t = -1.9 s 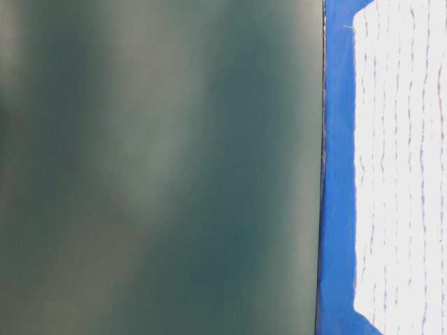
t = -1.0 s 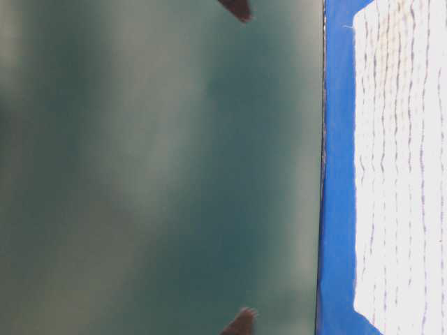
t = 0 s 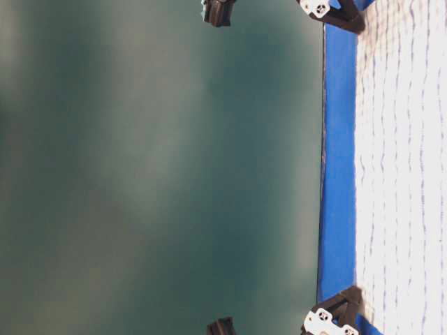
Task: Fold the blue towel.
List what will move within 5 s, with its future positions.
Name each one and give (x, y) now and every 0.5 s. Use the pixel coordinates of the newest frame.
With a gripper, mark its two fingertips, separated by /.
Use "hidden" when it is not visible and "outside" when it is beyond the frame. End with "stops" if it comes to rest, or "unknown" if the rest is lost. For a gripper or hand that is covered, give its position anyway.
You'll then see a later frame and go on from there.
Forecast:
white towel with blue stripes: (404, 166) (400, 167) (395, 167) (390, 166) (396, 166) (412, 167) (427, 167) (427, 167) (427, 167) (427, 168) (418, 169)
left gripper: (360, 290)/(355, 287) (339, 288)/(335, 285) (323, 287)/(319, 283) (323, 304)/(318, 300) (331, 332)/(325, 329) outside outside outside outside outside outside
right gripper: (363, 29)/(358, 32) (345, 31)/(341, 35) (328, 30)/(323, 33) (317, 24)/(312, 28) outside outside outside outside outside outside outside

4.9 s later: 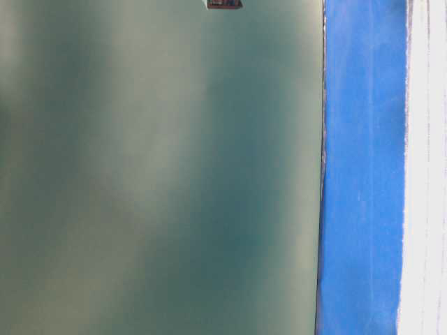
white towel with blue stripes: (426, 170) (386, 167) (351, 167) (336, 158) (338, 117) (335, 44) (376, 35) (395, 76) (395, 116) (397, 129) (401, 143)
left gripper: outside outside (268, 327)/(262, 324) (245, 269)/(238, 265) (250, 132)/(242, 126) (257, 10)/(248, 4) outside (444, 96)/(435, 89) (446, 107)/(442, 100) (373, 179)/(370, 170) (261, 274)/(254, 264)
right gripper: outside outside outside (229, 31)/(224, 34) (223, 97)/(220, 101) (229, 96)/(225, 100) (257, 100)/(252, 103) (272, 133)/(268, 136) (274, 158)/(270, 162) (255, 144)/(252, 148) (220, 112)/(216, 115)

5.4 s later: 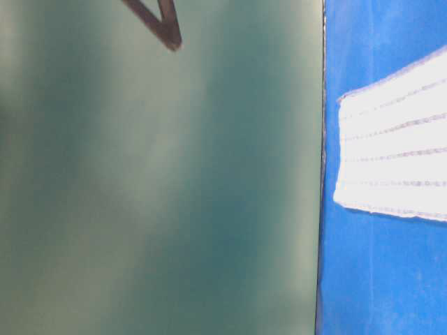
white towel with blue stripes: (401, 143) (401, 143) (401, 143) (401, 143) (401, 143) (400, 143) (394, 143) (384, 142) (389, 139) (397, 136) (406, 134)
left gripper: outside outside (231, 269)/(223, 265) (304, 206)/(300, 201) (338, 188)/(334, 182) (349, 185)/(345, 180) (337, 184)/(333, 180) (311, 181)/(307, 177) (329, 183)/(325, 180) (358, 187)/(353, 184) (391, 192)/(385, 188)
right gripper: (180, 46)/(174, 50) (193, 41)/(187, 46) (246, 72)/(241, 77) (303, 100)/(299, 105) (337, 108)/(333, 114) (349, 111)/(345, 116) (335, 108)/(332, 112) (317, 106)/(313, 111) (331, 93)/(326, 97) (352, 76)/(347, 81) (377, 61)/(371, 66)

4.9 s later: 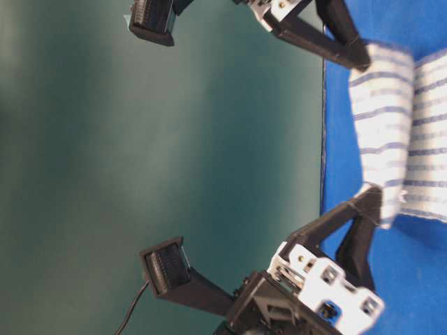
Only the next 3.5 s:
white towel with blue stripes: (404, 134) (412, 132) (415, 131) (414, 135) stops
left gripper: (381, 191)/(375, 187) (416, 199)/(408, 194) (437, 213)/(423, 207) (361, 257)/(337, 243) outside outside outside outside
right gripper: (368, 64)/(362, 69) (401, 52)/(394, 58) (425, 42)/(416, 49) (358, 36)/(341, 51) outside outside outside outside

